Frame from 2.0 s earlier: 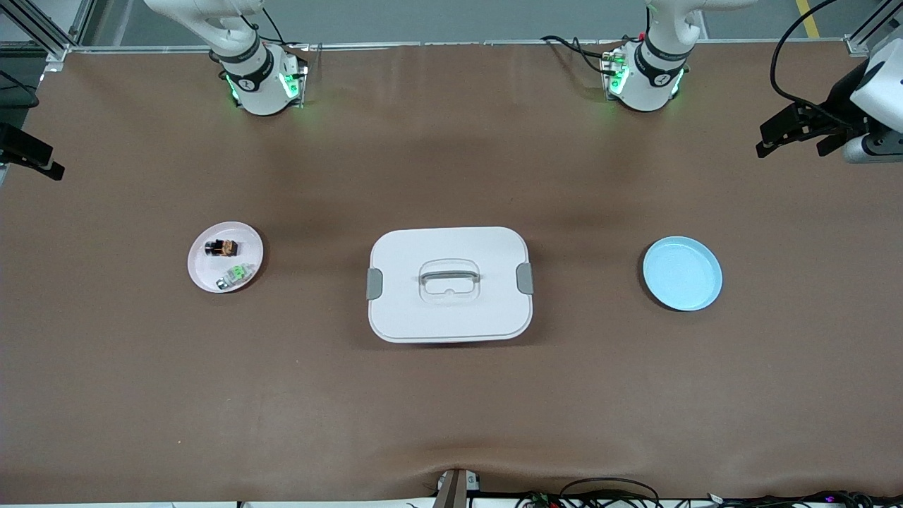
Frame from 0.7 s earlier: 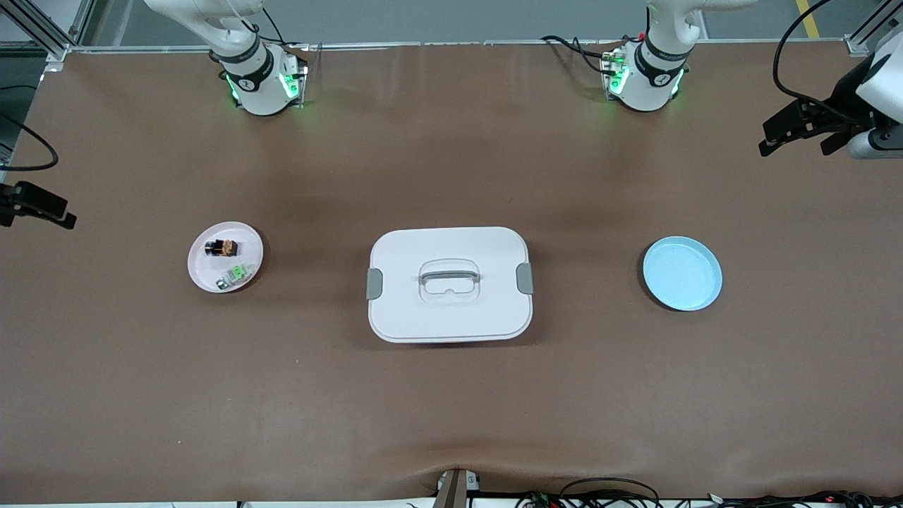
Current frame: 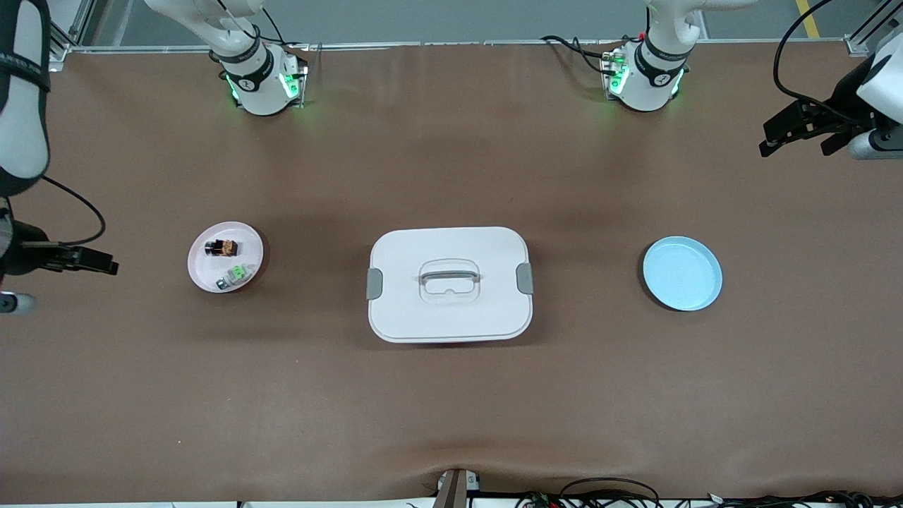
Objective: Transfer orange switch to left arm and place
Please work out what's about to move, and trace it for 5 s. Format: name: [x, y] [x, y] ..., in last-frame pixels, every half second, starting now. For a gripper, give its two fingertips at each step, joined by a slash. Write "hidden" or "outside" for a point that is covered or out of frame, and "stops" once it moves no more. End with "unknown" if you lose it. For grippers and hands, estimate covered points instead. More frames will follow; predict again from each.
robot's right gripper: [61, 268]/[111, 271] [101, 271]/[145, 274] [150, 275]/[187, 278] [164, 263]/[199, 265] [184, 257]/[219, 257] [194, 254]/[228, 253] [198, 253]/[232, 252] [201, 253]/[235, 252] [204, 251]/[237, 250] [205, 251]/[237, 250] [203, 248]/[228, 248]

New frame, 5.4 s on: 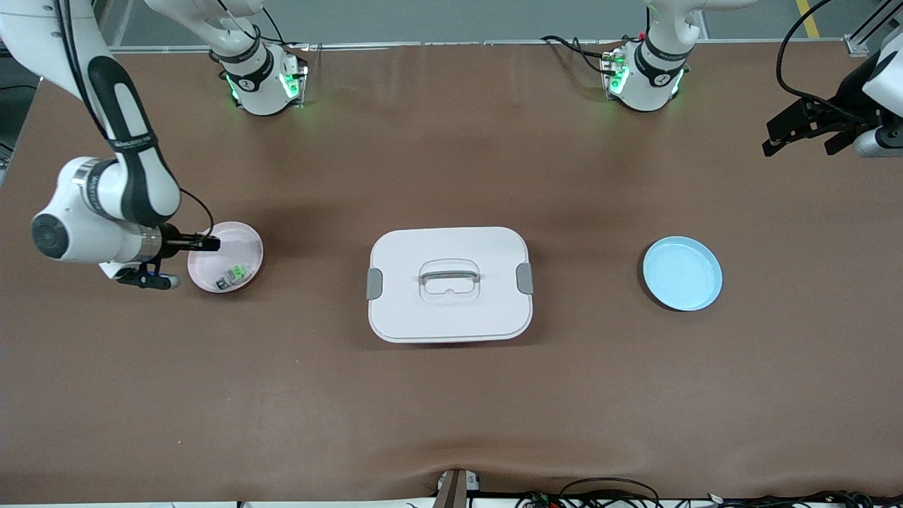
orange and black switch: [209, 244] [226, 241] [243, 237] [267, 233] [329, 226] [391, 219] [435, 229] [452, 229] [460, 226] [464, 225] [468, 224]
robot's left gripper: [767, 152]/[824, 150] [767, 154]/[824, 152] [730, 166]/[778, 169] [699, 178]/[720, 188] [615, 198]/[638, 204] [530, 218]/[557, 219] [498, 205]/[527, 205] [471, 209]/[501, 207] [451, 211]/[482, 209] [444, 213]/[475, 211] [442, 216]/[464, 215]
robot's right gripper: [192, 242]/[217, 245] [195, 234]/[220, 244] [228, 235]/[250, 254] [265, 221]/[281, 248] [333, 204]/[349, 236] [384, 196]/[398, 231] [434, 206]/[445, 243] [450, 206]/[459, 244] [458, 203]/[467, 241] [461, 200]/[469, 239] [466, 200]/[474, 238]

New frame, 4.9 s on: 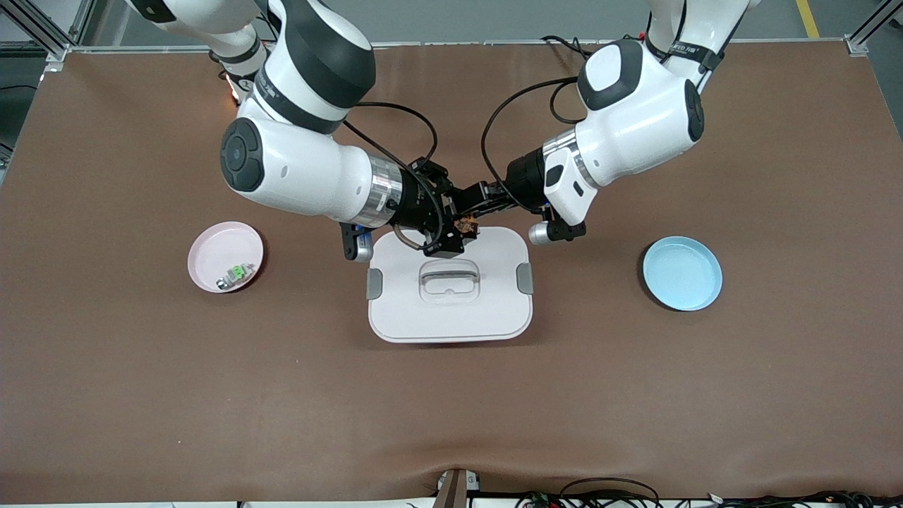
orange and black switch: [467, 224] [471, 226] [471, 227] [494, 233] [541, 235] [622, 231] [691, 232] [742, 232] [728, 241] [713, 247] [705, 244]
robot's left gripper: [442, 216]/[467, 214] [446, 218]/[459, 217] [448, 221]/[460, 220] [455, 227]/[466, 225] [523, 227]/[536, 223] [605, 228]/[619, 221] [683, 241]/[694, 232] [734, 244]/[741, 231] [724, 260]/[727, 246] [706, 261]/[707, 247] [701, 253]/[702, 240]
robot's right gripper: [464, 199]/[472, 238] [469, 201]/[477, 239] [467, 200]/[477, 248] [443, 215]/[455, 266] [368, 223]/[392, 267] [277, 232]/[305, 267] [198, 239]/[240, 257] [128, 250]/[176, 258] [101, 254]/[152, 256] [66, 255]/[118, 257] [24, 244]/[79, 249]

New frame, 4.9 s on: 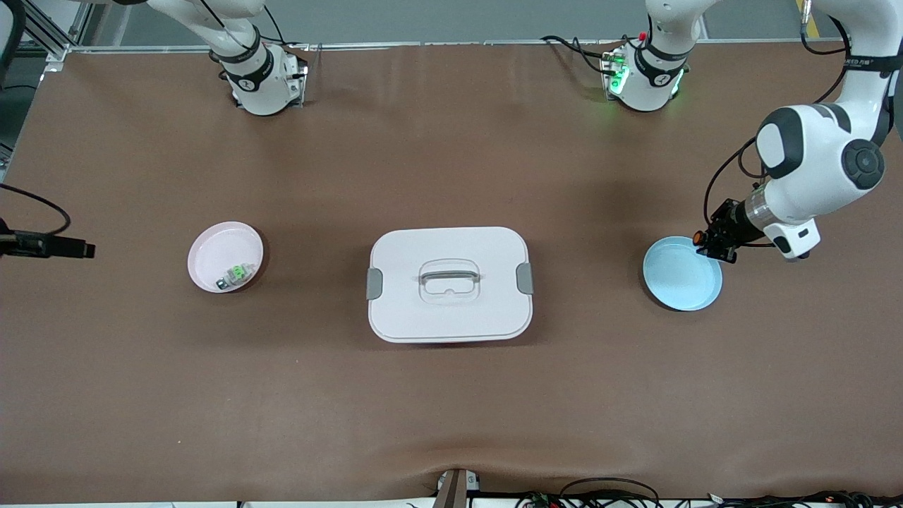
orange and black switch: [707, 241] [696, 257] [686, 260] [677, 263] stops
robot's left gripper: [701, 253]/[703, 240] [691, 266]/[690, 253] [674, 273]/[673, 260] [671, 272]/[671, 259] [672, 277]/[672, 262] [676, 301]/[671, 265] [671, 304]/[666, 268] [672, 306]/[668, 269] [669, 294]/[675, 259] [655, 273]/[687, 257] [658, 269]/[697, 266]
robot's right gripper: [34, 248]/[89, 253] outside/[43, 230] outside/[46, 222] [0, 212]/[65, 206] [18, 195]/[78, 187] [22, 181]/[80, 175] [20, 170]/[78, 168] [17, 171]/[75, 169] stops

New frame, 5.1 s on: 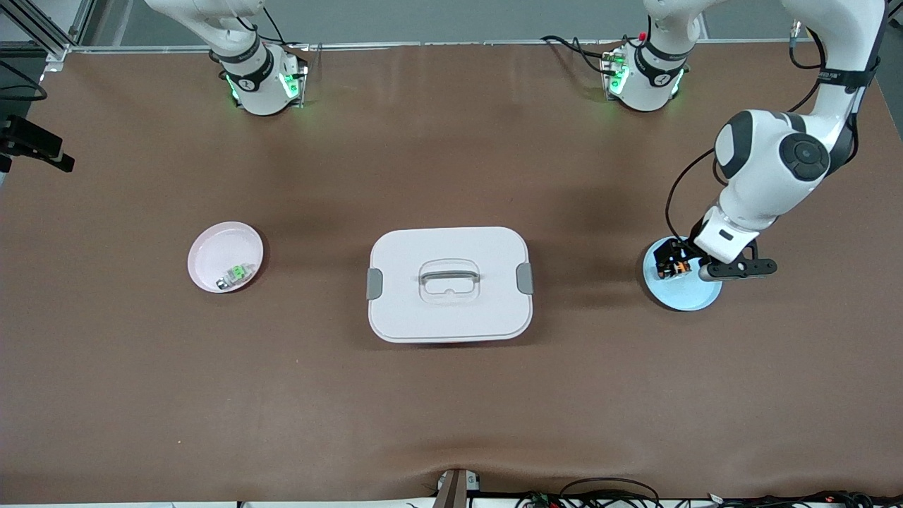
robot's left gripper: [660, 269]/[699, 266] [687, 271]/[731, 268] [734, 245]/[784, 243] [748, 227]/[803, 225] [762, 208]/[819, 205] [764, 197]/[820, 196] [773, 194]/[830, 193] [774, 172]/[831, 171] [768, 139]/[823, 138] [761, 155]/[817, 155] [760, 158]/[817, 158]
robot's right gripper: [11, 169]/[69, 169] [17, 167]/[75, 166] [27, 167]/[89, 166] [21, 165]/[83, 167] [22, 154]/[80, 157] [18, 156]/[76, 159] [16, 157]/[74, 160] [14, 159]/[72, 162] stops

